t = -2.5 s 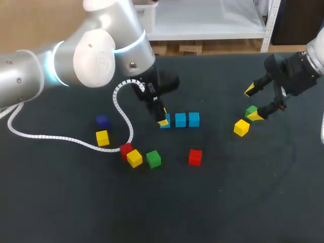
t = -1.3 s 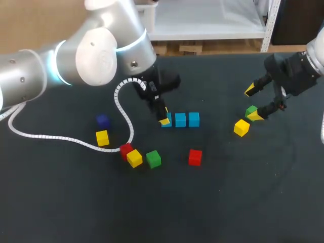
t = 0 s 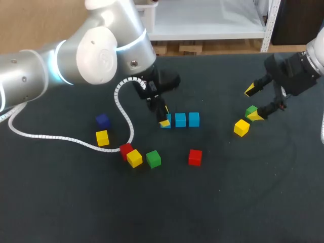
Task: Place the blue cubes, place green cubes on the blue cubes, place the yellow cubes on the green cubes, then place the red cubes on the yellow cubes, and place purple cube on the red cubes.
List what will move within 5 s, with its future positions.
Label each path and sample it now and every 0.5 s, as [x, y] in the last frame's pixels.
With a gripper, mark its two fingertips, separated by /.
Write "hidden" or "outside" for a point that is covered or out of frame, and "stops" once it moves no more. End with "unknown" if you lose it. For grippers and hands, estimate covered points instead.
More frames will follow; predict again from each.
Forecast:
robot's left gripper: [166, 115]/[167, 124] [168, 114]/[169, 123] [164, 105]/[162, 123] [139, 106]/[133, 126] [107, 109]/[96, 132] [89, 109]/[77, 134] [82, 106]/[69, 131] [83, 106]/[69, 130] [83, 106]/[69, 130] [83, 106]/[69, 130] [84, 103]/[72, 127]
robot's right gripper: [250, 117]/[247, 95] [250, 117]/[247, 95] [250, 117]/[247, 95] [250, 117]/[247, 95] [250, 117]/[247, 95] [250, 117]/[247, 95] [250, 117]/[247, 95] [250, 117]/[247, 95] [253, 115]/[246, 92] [269, 105]/[250, 83] [276, 102]/[251, 86]

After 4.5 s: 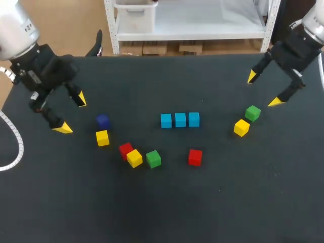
green cube: [253, 113] [253, 113] [253, 113] [253, 113] [253, 113] [253, 114] [253, 112] [251, 98] [239, 94] [213, 98] [192, 105]
robot's left gripper: [83, 106]/[69, 130] [84, 103]/[72, 127] [85, 104]/[77, 128] stops
robot's right gripper: [269, 105]/[250, 83] [276, 102]/[251, 86] [278, 102]/[252, 90] [276, 106]/[249, 94] [272, 114]/[246, 101] [268, 118]/[244, 104] [259, 116]/[251, 110] [258, 100]/[252, 94] [243, 95]/[240, 88] [212, 100]/[211, 92] [192, 109]/[193, 100]

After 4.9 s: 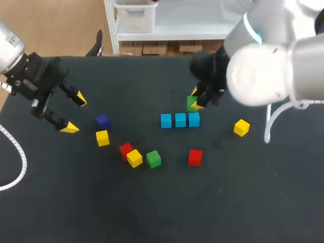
green cube: [192, 104] [192, 108] [191, 110] [190, 111] stops
robot's right gripper: [194, 107]/[194, 98] [192, 112]/[193, 104] [193, 114]/[194, 105] [192, 114]/[192, 106] [191, 115]/[191, 107] [191, 115]/[191, 107] [191, 115]/[191, 107] [191, 115]/[191, 107] [191, 115]/[191, 107] [191, 118]/[191, 104] [195, 115]/[196, 93]

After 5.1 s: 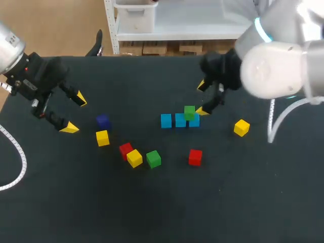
robot's left gripper: [83, 105]/[76, 130] [83, 105]/[76, 130] [83, 105]/[76, 130] [83, 105]/[76, 130] [84, 105]/[76, 130] [99, 110]/[92, 135] [133, 128]/[119, 154] [161, 137]/[137, 160] [175, 144]/[149, 161] [170, 146]/[145, 160] [165, 151]/[144, 163]
robot's right gripper: [198, 113]/[200, 91] [233, 110]/[231, 88] [268, 113]/[266, 90] [288, 118]/[281, 95] [294, 117]/[284, 95] stops

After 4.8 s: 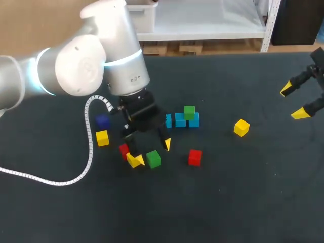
green cube: [153, 159] [154, 159] [151, 143] [147, 124] [155, 119] [164, 114] [171, 110] [173, 111] stops
robot's left gripper: [167, 149]/[145, 162] [159, 155]/[147, 161] [159, 144]/[152, 150] [147, 120]/[143, 127] [154, 111]/[155, 119] [162, 110]/[162, 118] [169, 107]/[169, 114] [171, 109]/[171, 116] stops

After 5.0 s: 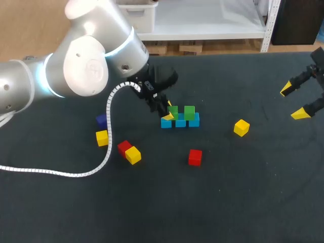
robot's left gripper: [170, 110]/[171, 117] [170, 111]/[171, 117] [170, 111]/[170, 118] [170, 111]/[170, 118] [169, 105]/[171, 124] [176, 101]/[177, 121] [177, 99]/[179, 118] [178, 98]/[179, 117] [178, 97]/[179, 117] [179, 97]/[180, 117] [178, 98]/[175, 118]

